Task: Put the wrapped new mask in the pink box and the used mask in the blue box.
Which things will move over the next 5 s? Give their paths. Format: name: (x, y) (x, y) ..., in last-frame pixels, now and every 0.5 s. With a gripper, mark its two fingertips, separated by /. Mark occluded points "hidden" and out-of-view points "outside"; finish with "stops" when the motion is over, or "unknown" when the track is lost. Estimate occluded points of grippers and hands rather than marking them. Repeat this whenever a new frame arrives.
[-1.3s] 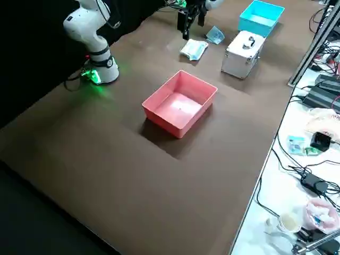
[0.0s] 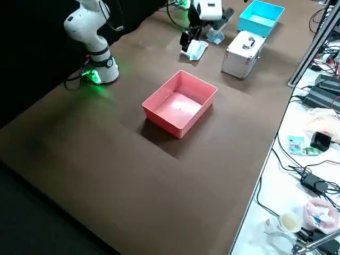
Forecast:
plastic-wrapped new mask: (194, 49) (194, 49) (194, 49) (194, 49) (194, 49) (194, 49) (194, 49) (194, 50) (194, 50) (187, 62) (180, 74)
used light blue mask: (215, 35) hidden hidden hidden (218, 33) (238, 21) (259, 8) (259, 14) (259, 19) (260, 20) (261, 21)
left gripper: (184, 51)/(196, 39) (186, 62)/(196, 50) (187, 63)/(197, 51) (188, 62)/(198, 50) (190, 61)/(199, 48) (189, 59)/(199, 47) (189, 57)/(199, 45) (191, 55)/(197, 48) (193, 53)/(195, 50) (186, 65)/(189, 61) (180, 76)/(183, 73)
right gripper: outside (223, 23)/(232, 15) (221, 26)/(228, 19) (218, 30)/(223, 25) (218, 31)/(222, 28) (237, 17)/(240, 15) (257, 4)/(259, 2) (257, 8)/(262, 2) (258, 13)/(265, 3) outside outside

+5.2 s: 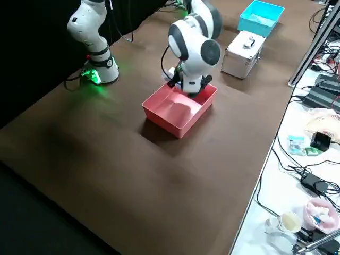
plastic-wrapped new mask: (177, 79) (173, 91) (176, 97) (179, 103) (182, 105) stops
left gripper: (177, 81)/(180, 78) (173, 94)/(176, 91) (175, 101)/(179, 96) (176, 107)/(181, 101) (177, 110)/(186, 99) (179, 94)/(190, 80) (182, 71)/(193, 56) (181, 57)/(193, 41) (179, 47)/(191, 33) (177, 40)/(190, 25) (176, 36)/(190, 22)

